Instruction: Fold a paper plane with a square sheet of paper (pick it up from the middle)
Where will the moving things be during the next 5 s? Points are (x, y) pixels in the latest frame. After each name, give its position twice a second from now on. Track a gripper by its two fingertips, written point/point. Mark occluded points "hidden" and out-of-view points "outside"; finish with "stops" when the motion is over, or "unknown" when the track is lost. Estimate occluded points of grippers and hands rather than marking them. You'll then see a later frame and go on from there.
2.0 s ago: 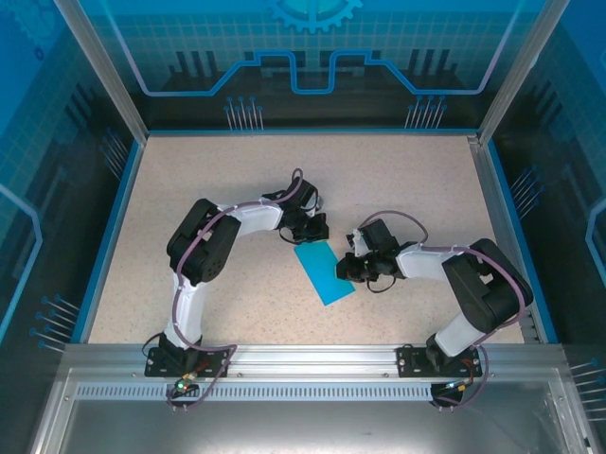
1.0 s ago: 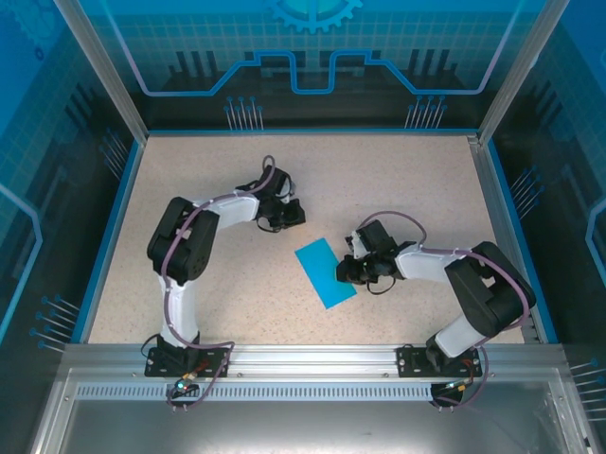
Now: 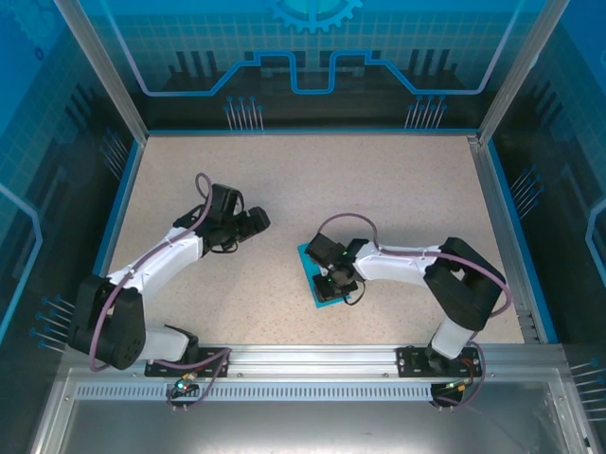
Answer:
folded blue paper: (323, 272) (308, 259) stops
robot's left gripper: (239, 235)/(263, 222) (234, 243)/(260, 228) (245, 253)/(271, 236) (269, 271)/(295, 257) (284, 281)/(310, 269) (289, 284)/(316, 272) (290, 286)/(318, 276) (287, 285)/(315, 276) stops
robot's right gripper: (323, 296)/(329, 294) (296, 274)/(304, 273) (305, 235)/(315, 236) (307, 235)/(317, 236) stops

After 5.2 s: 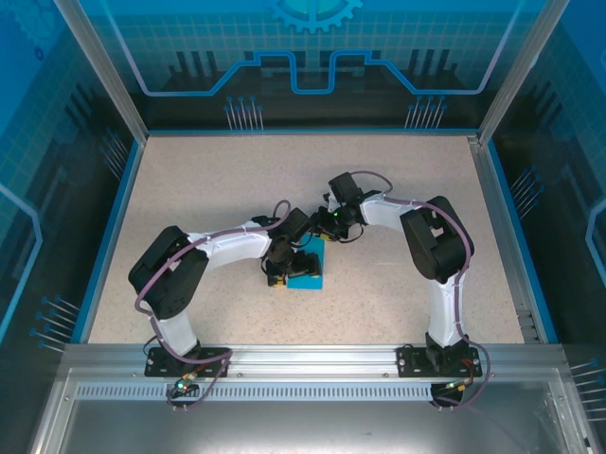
robot's left gripper: (285, 283)/(314, 277) (288, 285)/(316, 278) (293, 272)/(319, 265) (293, 270)/(315, 263) (299, 272)/(315, 266) (303, 265)/(320, 259) (306, 262)/(319, 258) (307, 262)/(316, 259) (308, 262)/(315, 259) stops
robot's right gripper: (310, 233)/(318, 236) (310, 233)/(318, 236) (310, 233)/(318, 236) (310, 232)/(318, 236) (310, 232)/(318, 236) (309, 231)/(319, 236) (328, 237)/(341, 242) (325, 256)/(333, 258) (321, 261)/(326, 263) (322, 259)/(323, 260) (321, 258)/(323, 258)

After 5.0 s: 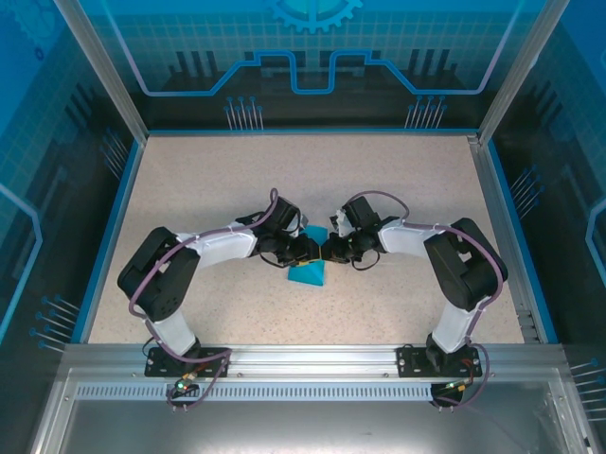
robot's left gripper: (312, 261)/(318, 259) (314, 262)/(319, 260) (315, 266)/(318, 264) (314, 268)/(317, 267) (314, 269)/(317, 268) (314, 271)/(317, 270) (314, 271)/(317, 270) (314, 272)/(317, 271) (314, 272)/(318, 271) stops

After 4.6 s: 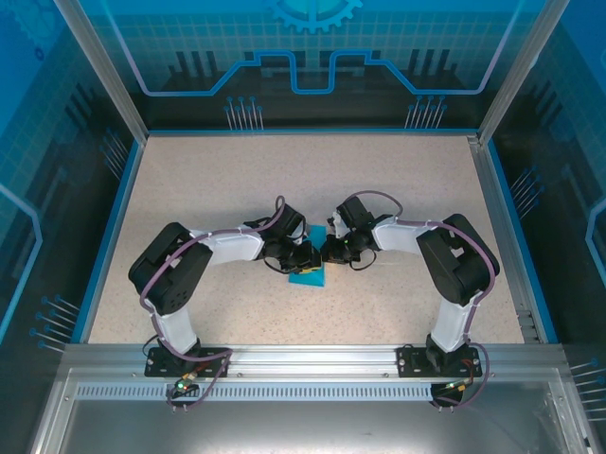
robot's left gripper: (315, 269)/(320, 267) (315, 269)/(319, 267) (315, 270)/(319, 269) (315, 271)/(318, 270) (314, 273)/(318, 272) (314, 273)/(317, 272) (313, 273)/(316, 272) (310, 264)/(313, 263) (304, 264)/(306, 263) (302, 263)/(304, 262) (292, 257)/(295, 256)

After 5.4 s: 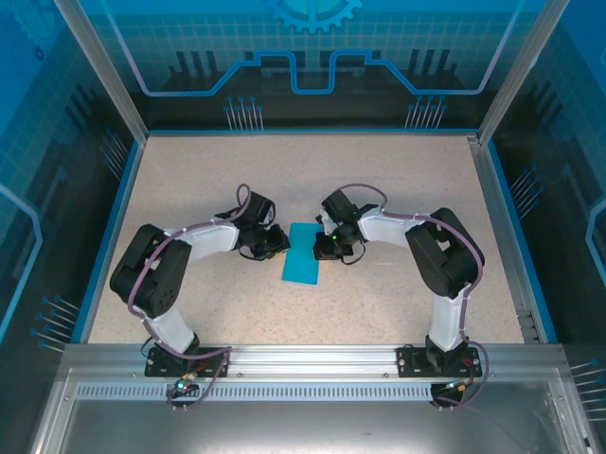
robot's left gripper: (284, 250)/(287, 248) (298, 256)/(300, 255) stops
robot's right gripper: (318, 258)/(319, 258) (318, 258)/(319, 258) (317, 255)/(319, 255) (304, 269)/(306, 268) (307, 278)/(309, 277) (311, 279)/(313, 279) (313, 278)/(315, 278) (325, 280)/(327, 280) (305, 263)/(307, 263) (310, 270)/(312, 270) (323, 279)/(325, 279)

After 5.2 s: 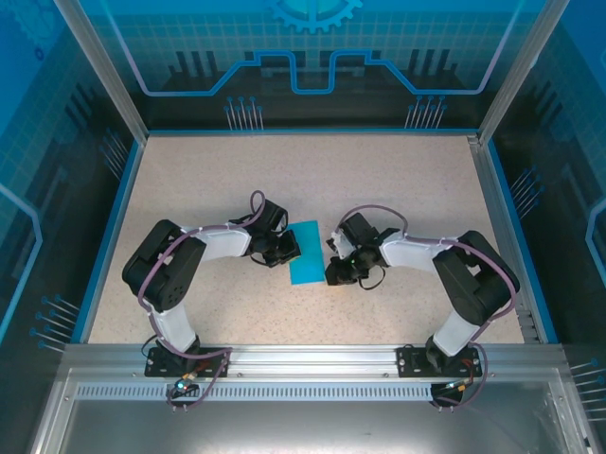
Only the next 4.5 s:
robot's left gripper: (296, 256)/(297, 256) (297, 256)/(297, 256) (308, 259)/(311, 258) (309, 266)/(311, 265) (305, 263)/(306, 262) (291, 253)/(293, 253) (277, 241)/(281, 239) (281, 251)/(289, 245) (290, 256)/(298, 250) (294, 264)/(302, 259)
robot's right gripper: (327, 282)/(329, 282) (315, 269)/(317, 269) (318, 272)/(320, 272) (318, 272)/(320, 272) (319, 273)/(321, 273) (320, 274)/(321, 274) (317, 269)/(323, 269) (320, 253)/(331, 254) (319, 255)/(322, 255) (321, 252)/(323, 252)

